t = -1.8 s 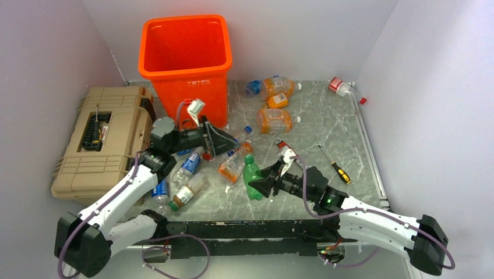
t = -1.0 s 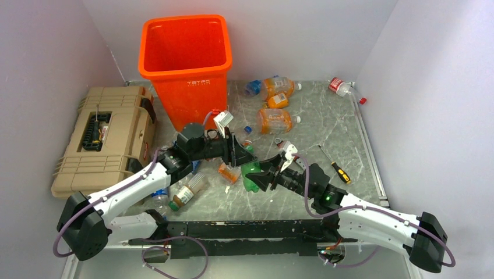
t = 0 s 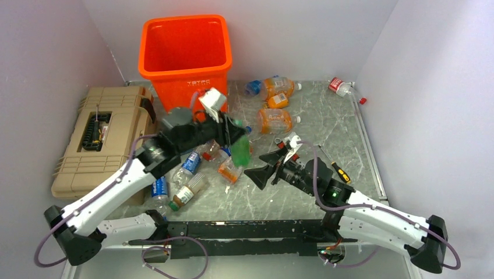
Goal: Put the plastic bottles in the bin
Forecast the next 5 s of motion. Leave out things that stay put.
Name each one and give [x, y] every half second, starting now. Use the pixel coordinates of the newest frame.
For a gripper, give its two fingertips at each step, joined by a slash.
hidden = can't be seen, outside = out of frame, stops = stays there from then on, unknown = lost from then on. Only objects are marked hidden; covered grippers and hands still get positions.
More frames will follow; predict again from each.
green plastic bottle: [240, 146] [180, 49] [174, 56] hidden hidden hidden hidden hidden hidden hidden hidden
robot's left gripper: [242, 124]/[247, 128] [171, 24]/[181, 26] [155, 31]/[179, 29] [150, 46]/[178, 50] [173, 126]/[194, 129] [200, 134]/[220, 142] [195, 137]/[215, 147] stops
robot's right gripper: [245, 170]/[259, 156] [257, 170]/[272, 162] [263, 173]/[278, 166] [261, 173]/[278, 167] [259, 170]/[278, 167] [277, 148]/[294, 157] [302, 122]/[309, 138] [294, 116]/[300, 133] [293, 108]/[296, 124] [294, 117]/[295, 123] [296, 123]/[297, 129]

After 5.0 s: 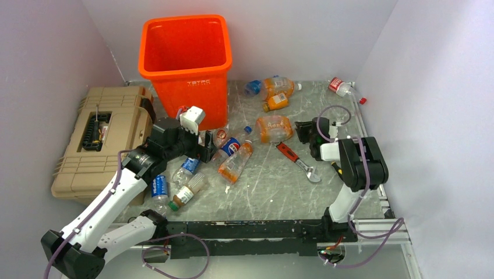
wide orange-label bottle with white cap: [276, 129] [277, 121] [277, 120] [277, 120] [279, 120] [271, 114] [246, 159] [240, 181] [239, 175] [234, 174] [233, 164]
robot's left gripper: [198, 139]/[217, 149] [198, 139]/[217, 149] [198, 140]/[218, 149] [197, 139]/[216, 148] [196, 139]/[216, 148] [193, 137]/[214, 147] [199, 136]/[216, 152] [231, 151]/[235, 169] [235, 160]/[238, 175] [236, 169]/[236, 174] [232, 158]/[233, 165]
robot's right gripper: [297, 123]/[297, 128] [301, 107]/[302, 108] [285, 126]/[295, 140] [283, 118]/[290, 130] [288, 124]/[291, 130] [281, 117]/[287, 122] [258, 153]/[265, 148] [251, 173]/[257, 163] [251, 169]/[257, 159] [245, 173]/[253, 158] [245, 174]/[255, 153]

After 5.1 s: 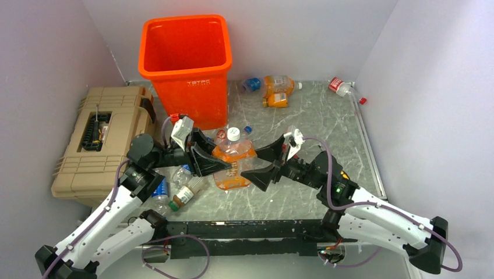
wide orange-label bottle with white cap: [233, 161] [232, 158] [234, 161] [234, 162] [233, 162] [232, 162] [225, 143] [199, 76] [187, 41] [201, 49] hidden
robot's left gripper: [231, 156]/[231, 164] [231, 149]/[231, 166] [221, 110]/[229, 132] [238, 115]/[243, 129] [239, 130]/[241, 139] [239, 132]/[241, 141] [232, 125]/[235, 130] [185, 27]/[196, 33] [178, 19]/[186, 20] [196, 32]/[207, 34] [168, 31]/[193, 31]
robot's right gripper: [241, 172]/[250, 152] [236, 168]/[237, 159] [238, 170]/[241, 160] [238, 172]/[241, 162] [238, 170]/[241, 160] [237, 170]/[240, 161] [235, 175]/[243, 158] [262, 165]/[273, 149] [262, 172]/[275, 160] [266, 174]/[280, 163] [270, 166]/[287, 157]

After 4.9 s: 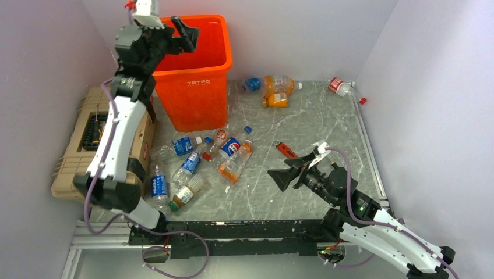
flattened orange-label bottle: [235, 163] [235, 163] [235, 163] [235, 163] [235, 163] [237, 163] [244, 164] [254, 169] [260, 170] [264, 174] [260, 175]
robot's left gripper: [174, 29]/[198, 30] [152, 80]/[178, 77] [196, 104]/[220, 111] [205, 121]/[228, 126] [205, 148]/[227, 152] [205, 148]/[226, 154] [204, 148]/[225, 154] [204, 148]/[225, 154] [204, 148]/[225, 154] [206, 147]/[226, 154] [225, 131]/[239, 145]
robot's right gripper: [269, 169]/[285, 160] [271, 143]/[293, 143] [268, 136]/[290, 139] [256, 159]/[275, 158] [241, 157]/[260, 161] [236, 151]/[253, 157] [242, 153]/[256, 157] [250, 160]/[267, 163] [253, 160]/[265, 161] [252, 162]/[261, 159] [249, 170]/[255, 161]

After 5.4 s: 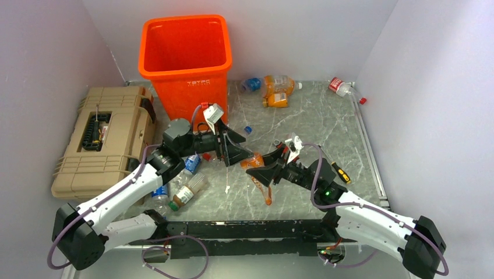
flattened orange-label bottle: [257, 176] [256, 176] [255, 177] [253, 176] [248, 165] [235, 121] [217, 96] [198, 70] [180, 43] [196, 56] [208, 60]
robot's left gripper: [246, 139]/[253, 153] [252, 146]/[256, 157] [252, 148]/[256, 158] [253, 151]/[255, 155] [245, 144]/[248, 148] [225, 98]/[230, 105] [202, 70]/[210, 77] outside/[166, 2] [159, 18]/[166, 17] [188, 51]/[194, 51] [180, 35]/[203, 37]
robot's right gripper: [247, 169]/[251, 160] [245, 169]/[250, 160] [245, 169]/[249, 160] [244, 170]/[248, 161] [245, 171]/[254, 156] [260, 166]/[271, 150] [266, 165]/[278, 147] [264, 172]/[277, 163] [268, 175]/[282, 167] stops

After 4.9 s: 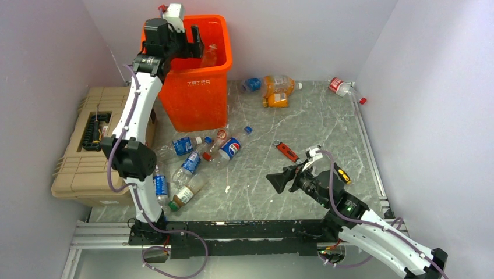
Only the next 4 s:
robot's left gripper: [182, 43]/[204, 45] [180, 39]/[205, 59] [263, 151]/[267, 178] [244, 155]/[250, 181] [227, 154]/[237, 178] [218, 145]/[233, 166] [221, 149]/[234, 170] stops
robot's right gripper: [267, 175]/[283, 168] [276, 156]/[296, 155] [288, 136]/[310, 143] [297, 126]/[314, 139] [308, 104]/[320, 122] [334, 103]/[342, 122] [344, 103]/[347, 121] [327, 77]/[340, 92] [332, 86]/[350, 92]

